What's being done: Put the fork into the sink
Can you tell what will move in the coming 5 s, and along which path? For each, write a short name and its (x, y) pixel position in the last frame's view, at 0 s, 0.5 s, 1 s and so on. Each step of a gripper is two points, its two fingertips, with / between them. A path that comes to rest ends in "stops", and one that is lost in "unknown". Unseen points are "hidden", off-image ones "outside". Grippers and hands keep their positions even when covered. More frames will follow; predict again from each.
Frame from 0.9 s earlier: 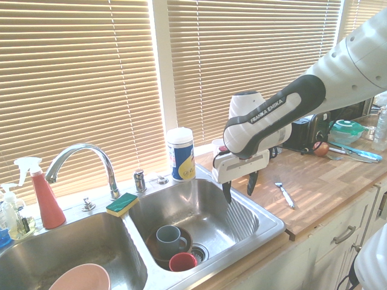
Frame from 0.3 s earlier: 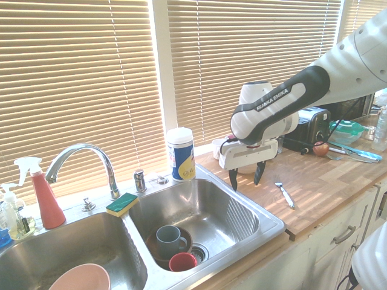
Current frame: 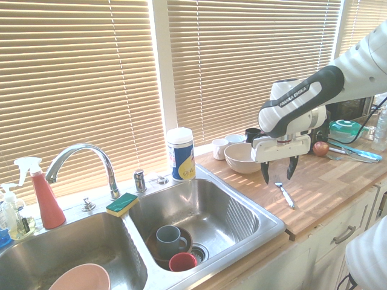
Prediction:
white-handled fork: (284, 193) (284, 193) (284, 193) (284, 193) (284, 188) (285, 176) (266, 163) (228, 182) (208, 219) (204, 242) (203, 250)
robot gripper: (267, 184)/(288, 179) (281, 192)/(302, 188) (279, 199)/(301, 195) (284, 200)/(297, 198) (287, 196)/(295, 195) (287, 185)/(293, 183) (269, 171)/(275, 170) (232, 189)/(238, 187) (210, 225)/(215, 222) (205, 247)/(210, 244) (206, 255)/(210, 252)

